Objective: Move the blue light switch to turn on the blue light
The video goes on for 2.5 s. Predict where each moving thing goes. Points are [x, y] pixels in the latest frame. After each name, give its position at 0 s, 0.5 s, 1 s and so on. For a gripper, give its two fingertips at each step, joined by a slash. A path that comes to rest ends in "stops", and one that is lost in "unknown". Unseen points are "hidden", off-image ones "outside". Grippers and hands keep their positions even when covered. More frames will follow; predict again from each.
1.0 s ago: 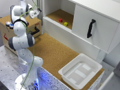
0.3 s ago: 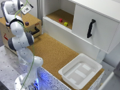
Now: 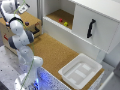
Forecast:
gripper: [17, 15]/[12, 19] [13, 15]/[8, 18] [11, 19]/[9, 19] [10, 20]/[10, 20] [10, 21]/[10, 21] [12, 21]/[12, 21]

